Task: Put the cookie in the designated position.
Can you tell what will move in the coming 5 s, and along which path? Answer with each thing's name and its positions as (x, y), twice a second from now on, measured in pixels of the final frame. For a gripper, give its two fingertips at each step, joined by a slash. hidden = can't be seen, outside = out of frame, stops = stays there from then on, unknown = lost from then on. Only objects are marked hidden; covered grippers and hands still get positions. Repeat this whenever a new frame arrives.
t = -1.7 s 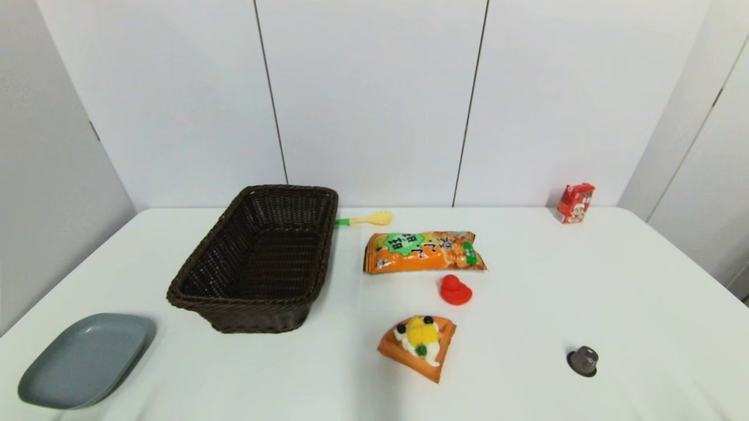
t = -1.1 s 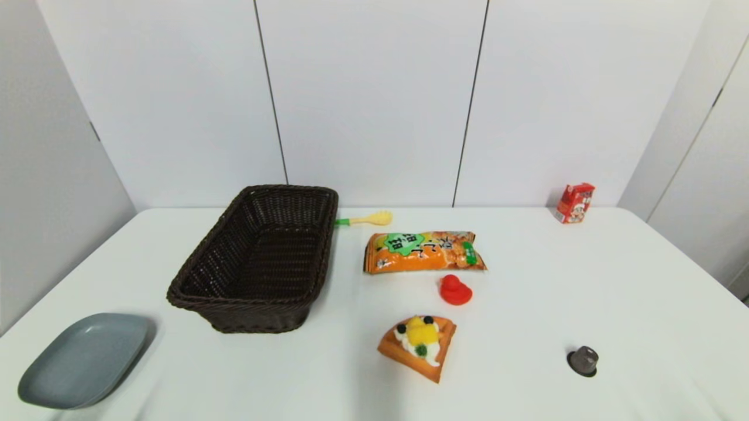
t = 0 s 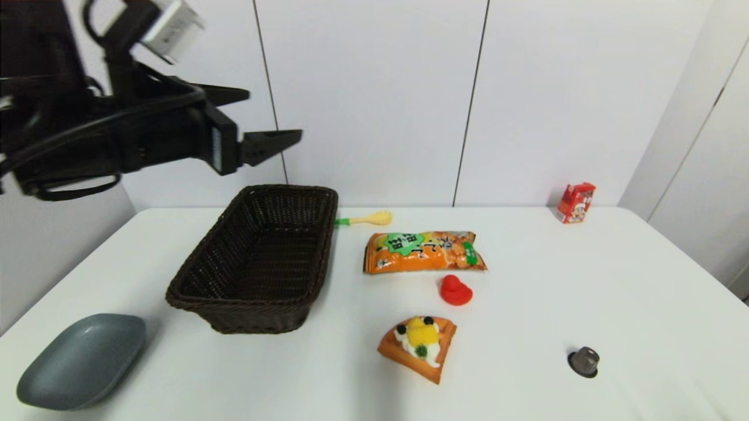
orange cookie packet: (424, 253) (424, 253) (424, 253) (424, 253) (424, 253) (426, 259) (429, 267) (425, 253) (430, 196) (350, 109) (255, 109)
robot's left gripper: (255, 93)/(307, 131) (356, 190)/(377, 242) (381, 203)/(402, 245) (401, 212)/(425, 249) (406, 222)/(429, 261) (409, 244)/(430, 282) (412, 270)/(422, 289) (411, 258)/(420, 273) (414, 205)/(426, 219) (341, 108)/(356, 119) (218, 101)/(235, 109)

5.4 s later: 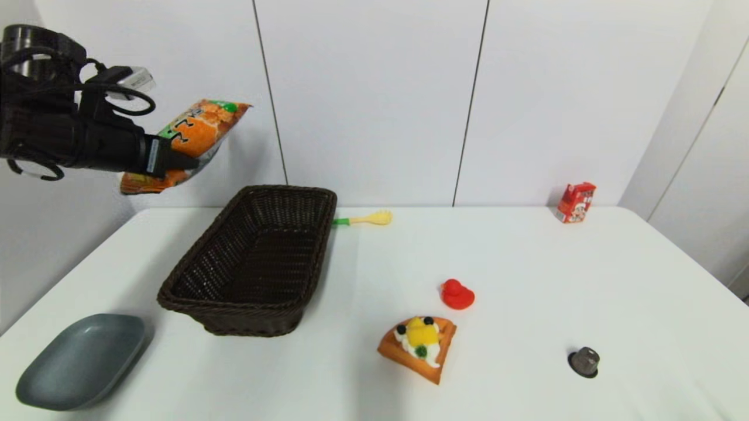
orange cookie packet: (186, 146) (170, 189) (176, 203) (181, 219) (194, 249) stops
robot's left gripper: (177, 159)/(195, 163) (166, 200)/(185, 202) (170, 213)/(188, 214) (169, 221)/(193, 221) (157, 226)/(196, 227) (126, 278)/(178, 285) (51, 305)/(122, 323) outside outside stops

